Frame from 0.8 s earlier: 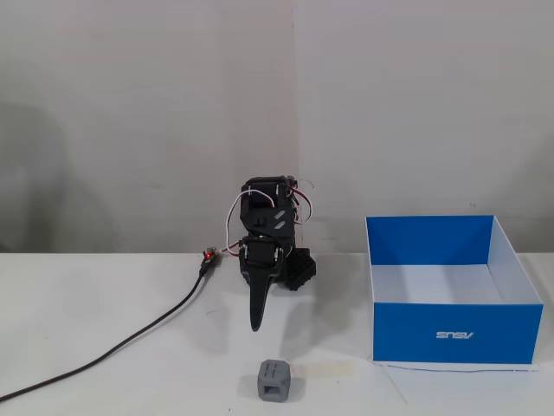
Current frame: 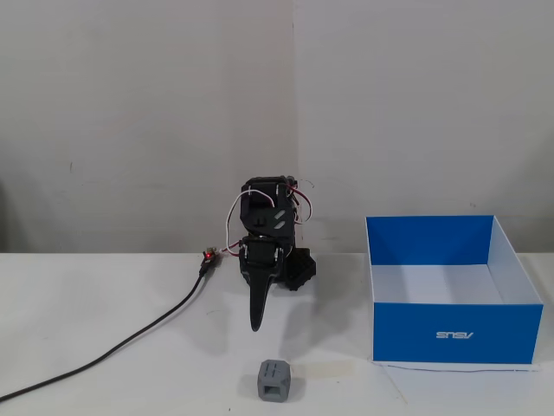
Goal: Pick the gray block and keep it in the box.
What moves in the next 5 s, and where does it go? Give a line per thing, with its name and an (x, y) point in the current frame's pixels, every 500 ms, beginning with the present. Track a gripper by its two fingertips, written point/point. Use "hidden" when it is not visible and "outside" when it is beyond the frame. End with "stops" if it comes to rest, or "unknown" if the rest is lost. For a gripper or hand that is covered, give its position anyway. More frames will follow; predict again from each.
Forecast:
gray block: (274, 380) (274, 380) (274, 380) (274, 380) (274, 380) (274, 380) (274, 380) (274, 380) (274, 380) (276, 374) (279, 367)
gripper: (260, 333)/(260, 333) (260, 333)/(260, 333) (260, 333)/(260, 333) (260, 326)/(260, 326) (267, 308)/(267, 308) (279, 318)/(276, 323) (284, 337)/(274, 352) (279, 359)/(268, 379) (280, 373)/(269, 397) (285, 380)/(275, 403) (284, 380)/(278, 393)

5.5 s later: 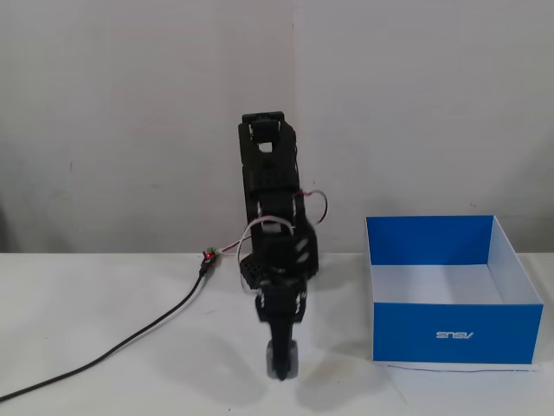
gray block: (282, 359) (347, 305) (411, 261) (438, 254) (442, 269) (447, 285) stops
gripper: (289, 367)/(285, 378) (350, 317)/(360, 322) (416, 264)/(434, 262) (434, 257)/(466, 250) (423, 262)/(428, 261) (343, 295)/(343, 295) (258, 324)/(258, 324) (256, 322)/(256, 322) (265, 329)/(265, 329) (262, 332)/(262, 332) (260, 332)/(260, 332)

